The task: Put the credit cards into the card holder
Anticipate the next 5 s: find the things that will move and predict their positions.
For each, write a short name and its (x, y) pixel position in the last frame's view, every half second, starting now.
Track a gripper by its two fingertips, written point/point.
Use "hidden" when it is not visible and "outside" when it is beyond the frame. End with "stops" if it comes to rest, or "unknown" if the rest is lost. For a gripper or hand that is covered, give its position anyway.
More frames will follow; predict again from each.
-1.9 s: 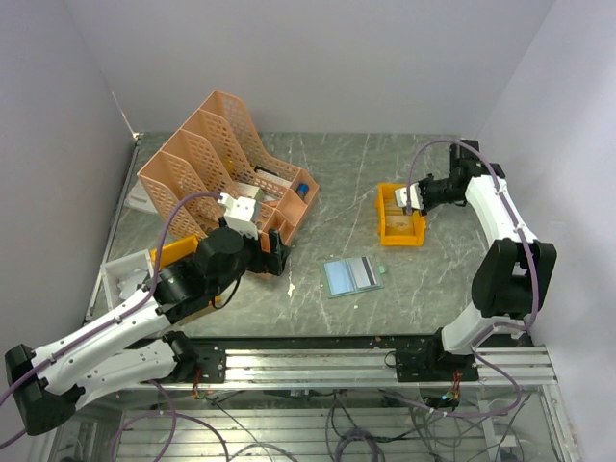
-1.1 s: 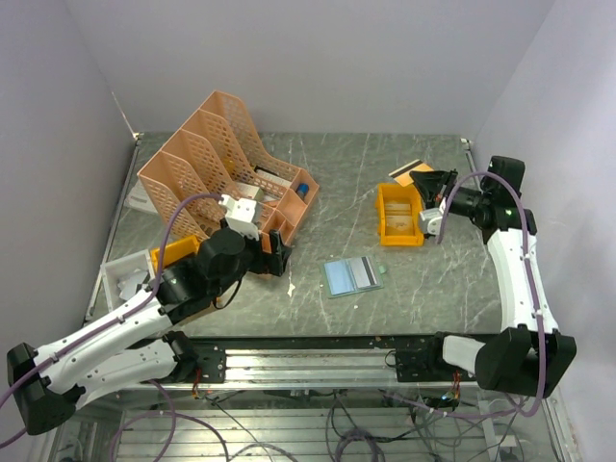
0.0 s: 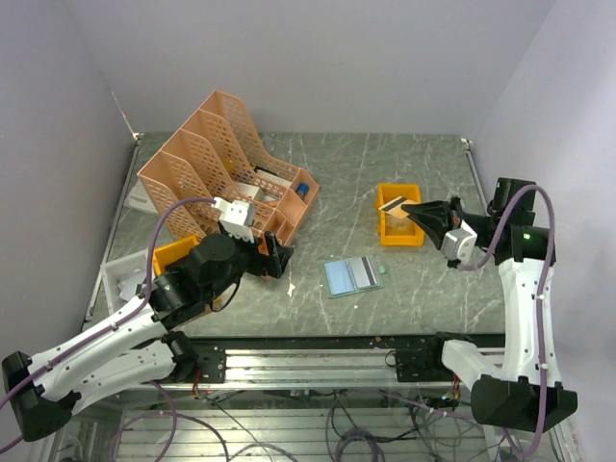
gold credit card: (398, 207) (396, 214) (378, 258) (368, 263) (363, 259) (362, 262) (360, 265) (354, 261) (358, 266) (352, 273) (349, 279)
robot's left gripper: (262, 239)/(291, 247) (289, 255)/(311, 261) (310, 277)/(326, 279) (320, 275)/(337, 277) (335, 253)/(348, 261) (347, 264)/(353, 268) (351, 268)/(351, 268) (345, 264)/(345, 264) (347, 267)/(347, 267) (343, 273)/(343, 273) (341, 277)/(341, 277)
robot's right gripper: (401, 209)/(401, 207) (401, 207)/(401, 206) (377, 258)/(378, 258) (367, 261)/(367, 260) (362, 257)/(361, 256) (360, 262)/(360, 261) (358, 267)/(357, 263) (357, 273)/(356, 268) (356, 268)/(354, 263) (355, 271)/(353, 266) (352, 273)/(351, 271)

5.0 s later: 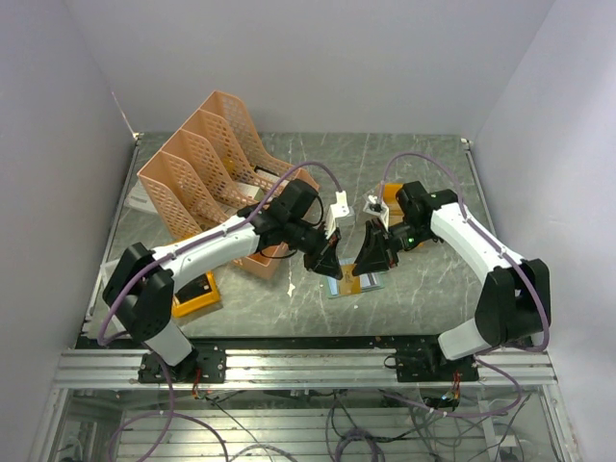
gold credit card: (349, 279) (348, 282) (363, 271) (366, 269) (362, 273) (360, 275) (359, 271) (362, 269) (359, 271) stops
robot's left gripper: (341, 277)/(341, 277) (338, 269)/(342, 281) (304, 265)/(315, 273) (315, 285)/(325, 287) (325, 284)/(333, 284) (320, 282)/(330, 282) stops
robot's right gripper: (352, 273)/(351, 271) (349, 273)/(349, 272) (368, 262)/(368, 261) (371, 260)/(372, 259) (367, 263)/(367, 263) (364, 266)/(364, 266) (363, 261)/(364, 261) (367, 260)/(367, 260) (363, 263)/(364, 263) (361, 262)/(361, 262) (359, 265)/(359, 265)

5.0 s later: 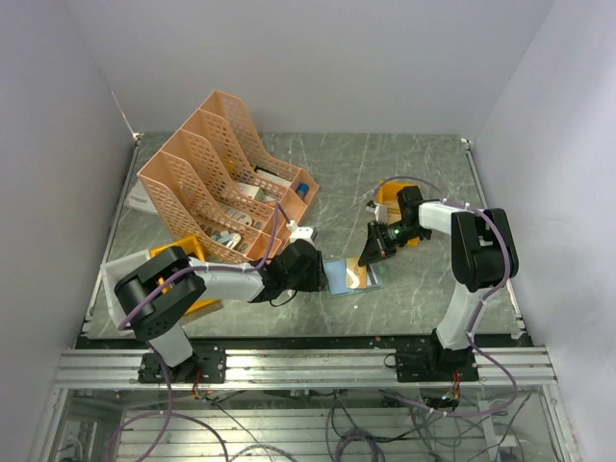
robot's left gripper: (318, 280)/(328, 281) (318, 280)/(328, 281) (317, 280)/(327, 281) (316, 281)/(327, 282) (316, 281)/(327, 282) (317, 281)/(327, 282) (347, 279)/(358, 280) (365, 273)/(372, 273) (361, 271)/(368, 270) (353, 270)/(364, 268) (350, 270)/(360, 268)
robot's right gripper: (359, 264)/(359, 264) (357, 267)/(358, 267) (355, 266)/(356, 266) (355, 266)/(355, 266) (353, 267)/(353, 267) (350, 267)/(351, 267) (348, 266)/(349, 266) (348, 266)/(349, 266) (347, 266)/(349, 266) (345, 266)/(348, 266) (343, 263)/(347, 263)

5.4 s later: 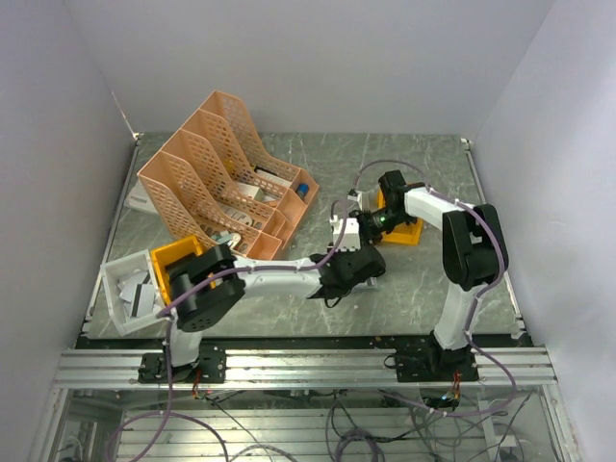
robot's left gripper: (347, 267)/(359, 267) (326, 263)/(348, 268) (320, 267)/(321, 267) (319, 278)/(319, 278) (322, 277)/(323, 277) (325, 278)/(325, 278) (325, 278)/(326, 278) (325, 279)/(325, 279) (327, 279)/(327, 279) (326, 277)/(326, 277) (324, 274)/(324, 274)
robot's right gripper: (344, 255)/(349, 254) (349, 259)/(350, 258) (345, 263)/(345, 262) (346, 271)/(347, 270) stops

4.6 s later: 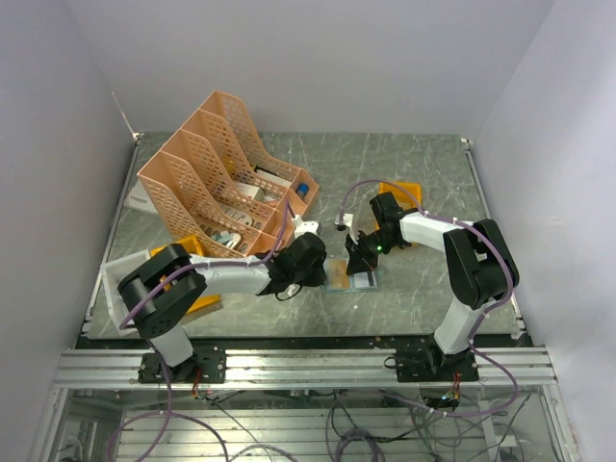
gold credit card: (339, 274) (339, 274) (339, 274) (339, 274) (339, 274) (339, 274) (339, 273) (340, 271) (342, 271) hidden (357, 272)
robot's left gripper: (324, 276)/(324, 276) (325, 275)/(325, 275) (326, 279)/(326, 279) (326, 280)/(326, 280) (328, 280)/(328, 280) (329, 280)/(329, 280) (330, 279)/(330, 279) (331, 276)/(334, 276) (330, 276)/(340, 276) (340, 273)/(355, 275) (340, 277)/(345, 278)
robot's right gripper: (347, 273)/(347, 272) (347, 273)/(347, 272) (347, 273)/(347, 272) (347, 273)/(347, 272) (347, 273)/(347, 272) (346, 273)/(347, 272) (346, 274)/(346, 271) (347, 268)/(348, 263) (354, 259)/(355, 254) (364, 250)/(366, 246) (362, 251)/(363, 246)

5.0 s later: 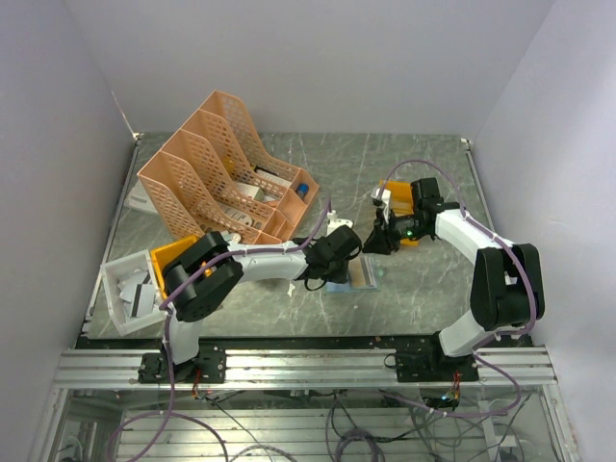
robot's left gripper: (340, 277)/(345, 278) (322, 277)/(329, 278) (290, 263)/(300, 264) (239, 272)/(260, 268) (258, 264)/(280, 262) (263, 264)/(288, 262) (263, 264)/(288, 263) (264, 264)/(288, 263) (264, 264)/(288, 262) (264, 264)/(288, 263) (276, 267)/(297, 267)
robot's right gripper: (363, 250)/(364, 245) (353, 265)/(354, 263) (351, 263)/(351, 261) (355, 257)/(356, 245) (401, 223)/(399, 201) (395, 230)/(392, 212) (394, 227)/(393, 208) (391, 229)/(390, 214) (391, 228)/(390, 215) (391, 219)/(391, 212) (389, 227)/(388, 222)

